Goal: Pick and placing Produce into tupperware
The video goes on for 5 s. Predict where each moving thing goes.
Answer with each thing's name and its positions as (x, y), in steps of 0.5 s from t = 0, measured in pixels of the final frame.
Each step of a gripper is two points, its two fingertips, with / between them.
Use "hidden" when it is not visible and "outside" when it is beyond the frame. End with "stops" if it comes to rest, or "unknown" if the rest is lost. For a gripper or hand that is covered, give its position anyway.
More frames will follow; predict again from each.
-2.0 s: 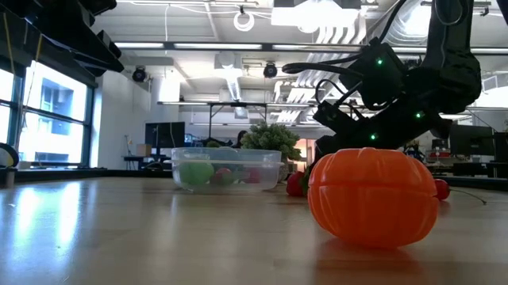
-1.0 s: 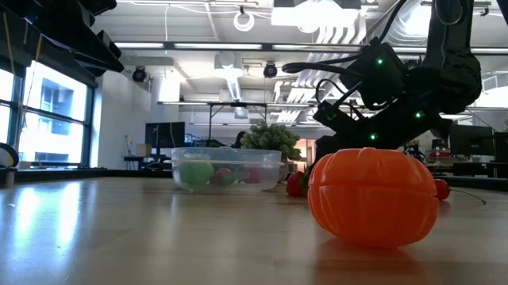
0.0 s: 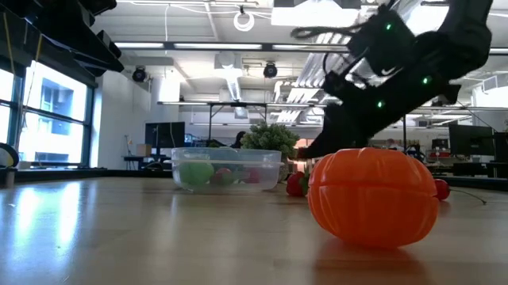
small red berry: (302, 153) (273, 135) (249, 127) (252, 149) (261, 165) (267, 179) stops
red strawberry: (298, 184) (298, 184) (298, 184) (298, 184) (298, 184) (298, 184) (298, 184) (298, 184) (294, 184) (290, 184) (287, 184)
robot's right gripper: (302, 154)/(305, 155) (282, 89)/(284, 91) (248, 134)/(250, 135) (253, 152)/(255, 153) (256, 156)/(259, 157) (257, 114)/(259, 116) (341, 74)/(343, 80) (360, 146)/(361, 150) (340, 181)/(342, 185) (298, 196)/(304, 194) (287, 187)/(296, 188)

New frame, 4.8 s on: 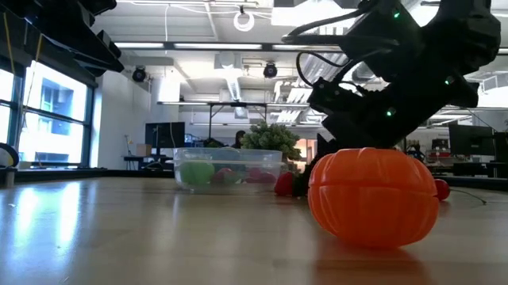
red strawberry: (287, 184) (287, 184) (288, 183) (288, 183) (288, 183) (288, 184) (285, 157) (277, 90) (253, 91) (246, 131) (249, 143)
robot's right gripper: (291, 192)/(299, 191) (282, 185)/(291, 187) (280, 186)/(289, 187) (281, 186)/(288, 187) (282, 187)/(288, 188) (280, 187)/(285, 189) (291, 190)/(292, 192) (283, 105)/(283, 113) (247, 76)/(251, 82) (242, 142)/(247, 145) (247, 148)/(250, 151)

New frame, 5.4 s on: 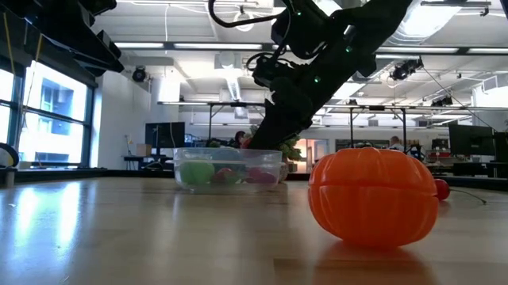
red strawberry: (251, 145) (252, 148) (249, 168) stops
orange toy pumpkin: (373, 197) (373, 197) (373, 197) (373, 197) (373, 197) (373, 197) (373, 197) (372, 197) (366, 198) (360, 197) (356, 196)
robot's right gripper: (249, 150)/(252, 152) (249, 150)/(252, 152) (244, 135)/(248, 138) outside (414, 25)/(372, 57) (409, 81)/(353, 106) (427, 122)/(361, 141) (439, 181)/(366, 182) (400, 240)/(335, 226) (398, 242)/(337, 228) (383, 239)/(335, 228)

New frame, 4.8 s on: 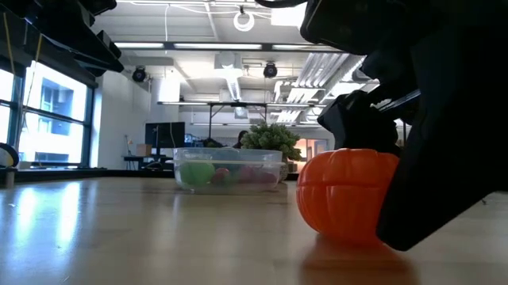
orange toy pumpkin: (356, 196) (356, 196) (356, 196) (290, 105) (246, 74) (237, 132) (237, 143) (237, 158) (238, 164) stops
robot's right gripper: (383, 238)/(335, 228) (384, 239)/(335, 228) (381, 238)/(333, 227) (326, 132)/(298, 133) (233, 81)/(234, 80) (234, 138)/(239, 141) (234, 151)/(240, 153) (233, 150)/(241, 153) (237, 138)/(243, 142) (286, 30)/(291, 47) outside/(375, 1)

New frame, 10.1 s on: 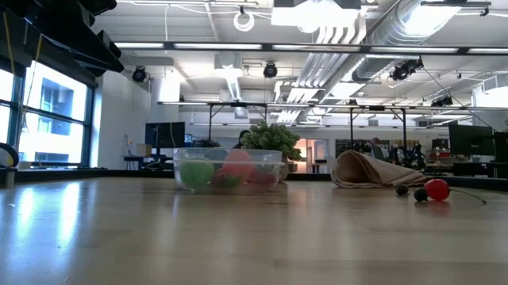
round peach-colored fruit: hidden hidden hidden hidden hidden hidden hidden (505, 147) (402, 91) (264, 65) (216, 115)
robot's right gripper: outside outside outside outside outside outside outside outside (374, 68)/(402, 88) (237, 60)/(258, 75) (194, 107)/(214, 121)

